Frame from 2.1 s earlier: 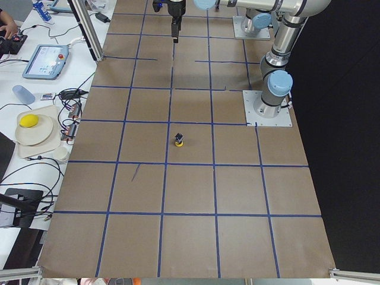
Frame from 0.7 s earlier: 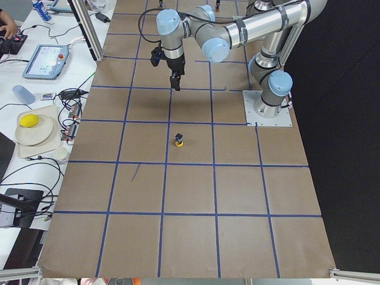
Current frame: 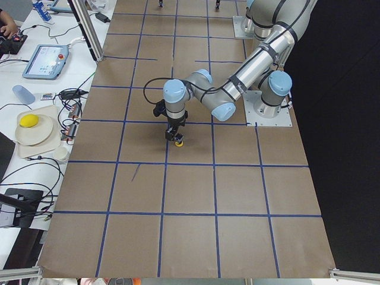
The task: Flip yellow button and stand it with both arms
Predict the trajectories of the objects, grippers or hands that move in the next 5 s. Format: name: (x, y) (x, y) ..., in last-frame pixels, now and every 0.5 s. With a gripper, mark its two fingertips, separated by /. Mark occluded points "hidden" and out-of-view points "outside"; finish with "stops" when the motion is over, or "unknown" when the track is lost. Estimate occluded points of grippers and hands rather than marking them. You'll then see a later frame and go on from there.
yellow button with black body: (179, 140) (179, 140) (178, 139) (178, 139) (175, 116) (176, 88) hidden hidden hidden hidden hidden
robot gripper: (179, 141)/(169, 140) (178, 141)/(170, 139) (178, 141)/(171, 139) (178, 141)/(173, 139) (173, 119)/(168, 117) (175, 85)/(171, 84) (179, 56)/(176, 55) outside outside outside outside

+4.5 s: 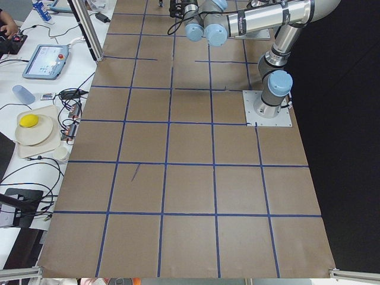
robot gripper: outside outside outside outside outside outside outside outside (186, 33)/(181, 31) (183, 43)/(179, 40) (181, 53)/(177, 50)

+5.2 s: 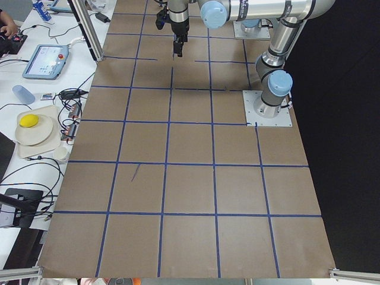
robot gripper: (180, 57)/(176, 53) (181, 50)/(179, 46) (182, 45)/(181, 41) stops

